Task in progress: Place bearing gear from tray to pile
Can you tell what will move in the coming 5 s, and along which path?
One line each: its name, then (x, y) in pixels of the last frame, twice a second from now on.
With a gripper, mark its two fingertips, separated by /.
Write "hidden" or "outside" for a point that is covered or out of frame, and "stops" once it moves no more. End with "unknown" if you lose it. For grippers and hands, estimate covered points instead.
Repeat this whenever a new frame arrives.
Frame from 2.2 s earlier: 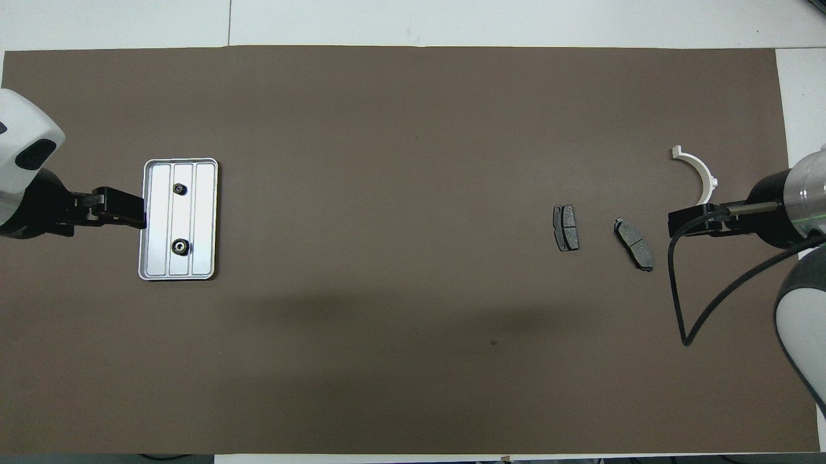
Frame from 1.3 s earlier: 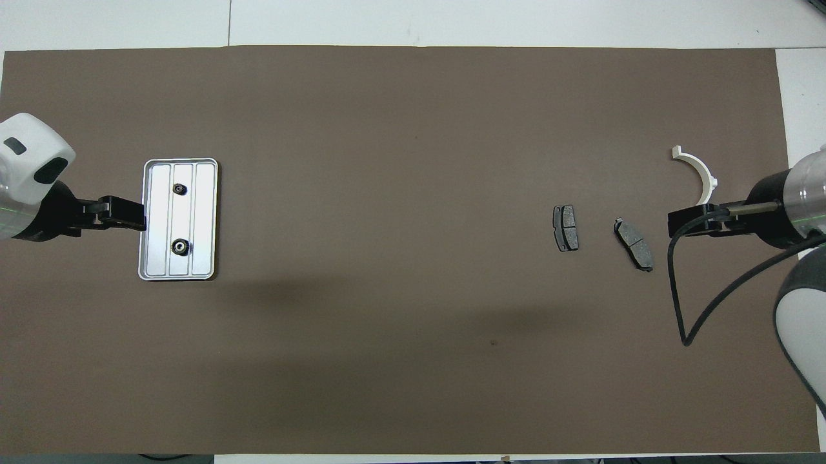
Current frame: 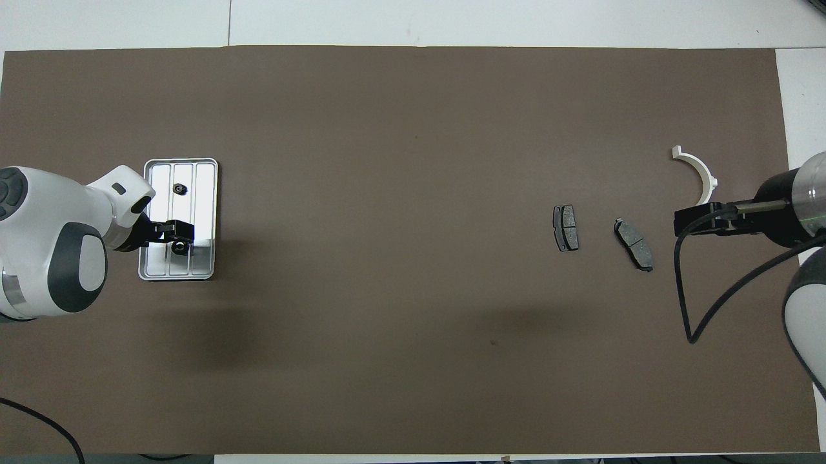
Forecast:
larger black bearing gear: (181, 246) (181, 246) hidden hidden hidden hidden hidden hidden hidden (387, 242) (387, 242)
robot's left gripper: (188, 236)/(146, 240) (191, 242)/(150, 246) (195, 247)/(154, 251) (194, 247)/(158, 251) (173, 224)/(156, 225) (249, 190)/(229, 195) (361, 230)/(343, 238) (396, 239)/(381, 245) (398, 232)/(372, 243) (294, 178)/(240, 191) (121, 166)/(64, 171)
robot's right gripper: (750, 226)/(680, 228) (753, 226)/(683, 227) (753, 225)/(683, 228) (750, 225)/(680, 228) (750, 224)/(680, 227) (747, 216)/(677, 220) (681, 192)/(623, 194) (651, 186)/(597, 186) (649, 184)/(595, 184) (624, 192)/(570, 187) (496, 237)/(447, 221)

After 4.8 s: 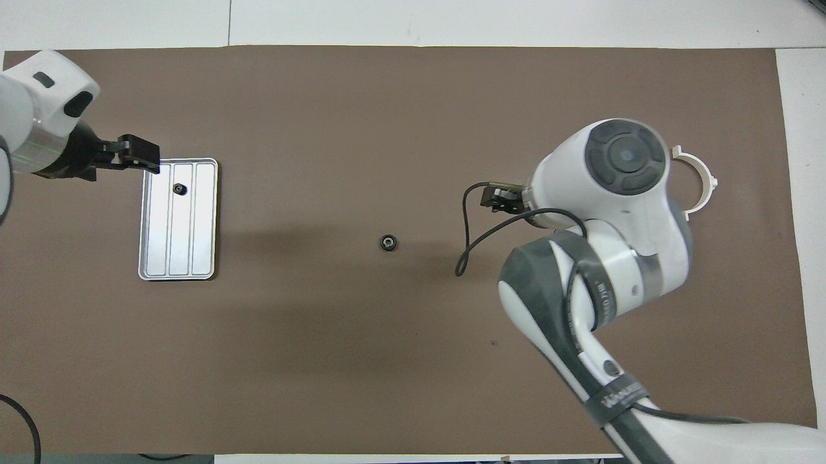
robot's left gripper: (151, 165)/(91, 173) (152, 167)/(102, 170) (183, 174)/(138, 177) (203, 182)/(160, 186) (199, 183)/(157, 187) (187, 185)/(173, 186) (156, 158)/(143, 161) (330, 175)/(317, 180) (404, 214)/(394, 220) (399, 225)/(388, 229) (405, 218)/(383, 228)
robot's right gripper: (547, 219)/(496, 207) (445, 241)/(399, 223) (409, 234)/(373, 215) (402, 246)/(367, 228) (398, 243)/(371, 229) (394, 237)/(380, 229) (468, 194)/(450, 188) (631, 135)/(611, 137) (643, 137)/(626, 139) (634, 137)/(618, 139) (648, 132)/(610, 138)

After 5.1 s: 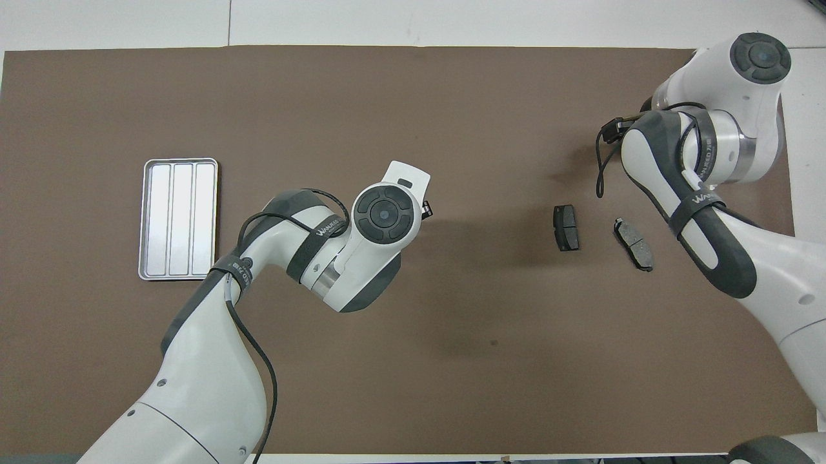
robot's left gripper: (406, 213)/(378, 225) (289, 156)/(232, 173) (71, 156)/(7, 163) (103, 179)/(40, 182) (101, 196)/(34, 197) (153, 194)/(84, 191) (114, 202)/(45, 205) (102, 202)/(32, 206) (96, 202)/(26, 207) (97, 205)/(27, 210) (106, 208)/(37, 211)
robot's right gripper: (656, 129)/(610, 137) (642, 146)/(589, 149) (473, 201)/(423, 185) (412, 233)/(373, 210) (416, 234)/(379, 210) (413, 238)/(388, 222) (405, 233)/(396, 227) (487, 187)/(474, 184) (604, 133)/(591, 134) (595, 136)/(583, 137) (594, 139)/(583, 139)

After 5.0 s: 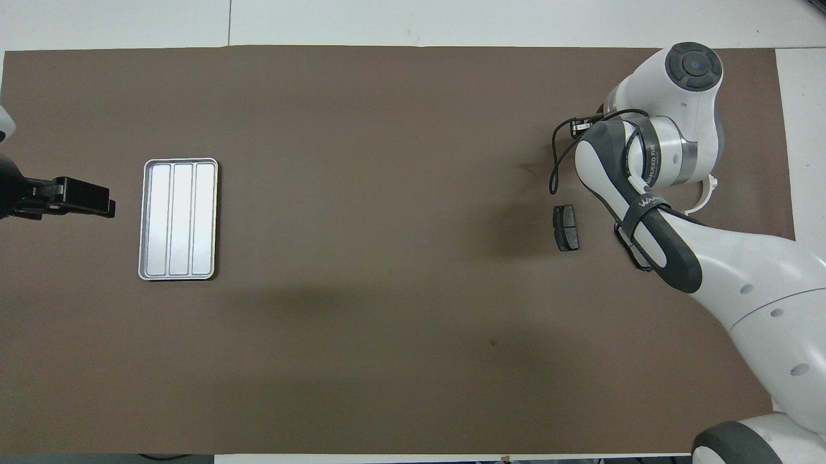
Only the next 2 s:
robot's right gripper: (594, 139)/(583, 139) (622, 128)/(578, 131) (644, 116)/(594, 118) (680, 118)/(622, 121) (783, 237)/(704, 240)

